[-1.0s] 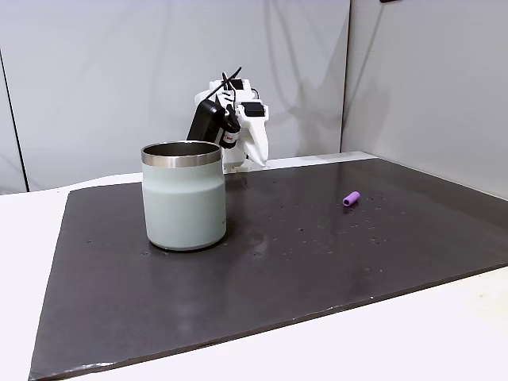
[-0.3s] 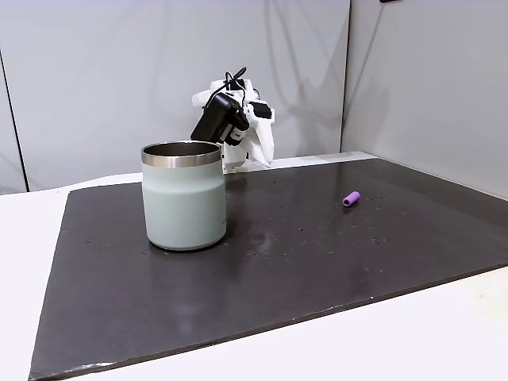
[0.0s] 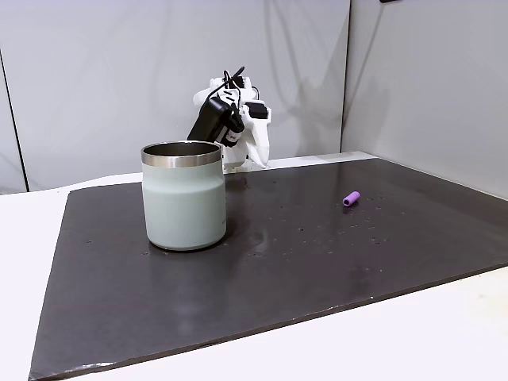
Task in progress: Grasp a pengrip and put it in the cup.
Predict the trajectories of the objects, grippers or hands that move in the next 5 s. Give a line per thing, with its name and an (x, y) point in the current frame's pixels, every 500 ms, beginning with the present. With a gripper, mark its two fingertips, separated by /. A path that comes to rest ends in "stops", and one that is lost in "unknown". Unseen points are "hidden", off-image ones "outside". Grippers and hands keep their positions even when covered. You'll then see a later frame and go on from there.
purple pen grip: (351, 198) (351, 198) (351, 198) (351, 198) (351, 198) (346, 196) (341, 192) (327, 180) (255, 132) (186, 100) (176, 94)
white robot gripper: (265, 167)/(264, 167) (275, 181)/(273, 180) (302, 192)/(300, 192) (330, 198)/(324, 199) (351, 207)/(330, 203) (352, 204)/(332, 199) (347, 197)/(334, 194) (334, 182)/(326, 179) (266, 135)/(262, 133) (199, 106)/(197, 102) (190, 101)/(187, 98)

